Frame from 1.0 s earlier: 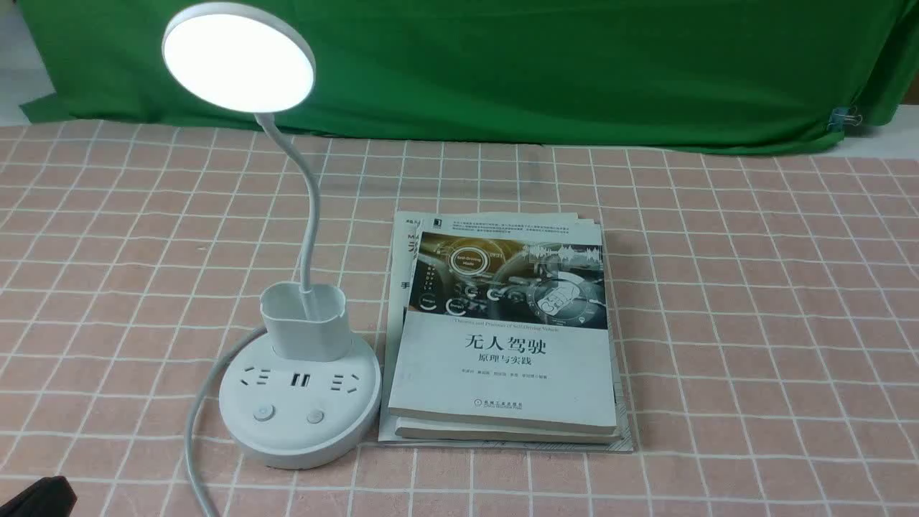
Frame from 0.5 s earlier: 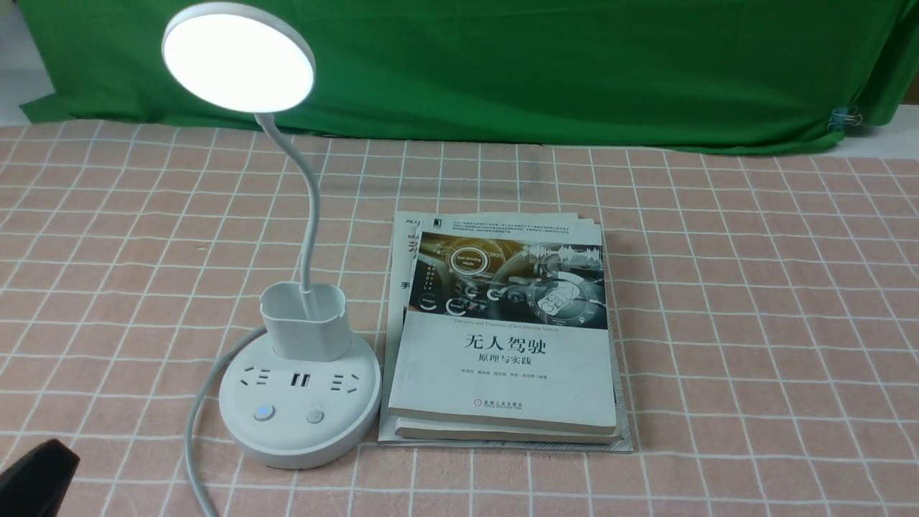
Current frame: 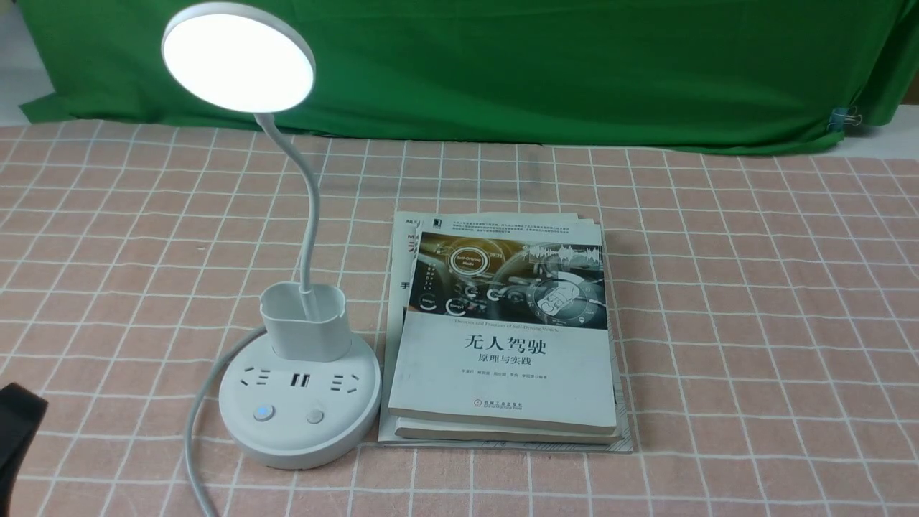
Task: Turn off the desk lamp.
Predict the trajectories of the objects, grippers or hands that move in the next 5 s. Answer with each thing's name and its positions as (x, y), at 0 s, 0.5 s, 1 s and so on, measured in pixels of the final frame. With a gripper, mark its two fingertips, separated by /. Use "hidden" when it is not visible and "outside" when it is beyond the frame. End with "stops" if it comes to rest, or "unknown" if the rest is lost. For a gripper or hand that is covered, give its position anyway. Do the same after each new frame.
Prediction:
robot's left gripper: (21, 375)/(22, 375) (172, 417)/(172, 417) (301, 426)/(301, 427) (326, 386)/(326, 386) (335, 380)/(335, 380) (326, 368)/(326, 368) (327, 395)/(327, 395) (325, 378)/(325, 378) (328, 390)/(328, 390) (288, 361)/(288, 361) (210, 389)/(210, 389)

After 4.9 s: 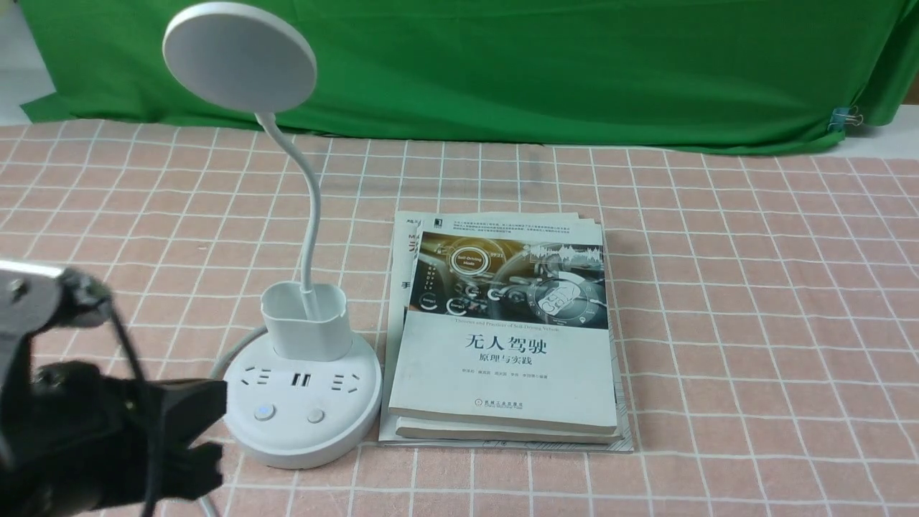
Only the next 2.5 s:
robot's left gripper: (223, 377)/(224, 377) (196, 401)/(197, 401) (116, 377)/(117, 377) (15, 451)/(16, 452) (28, 470)/(29, 470) (25, 470)/(25, 470)

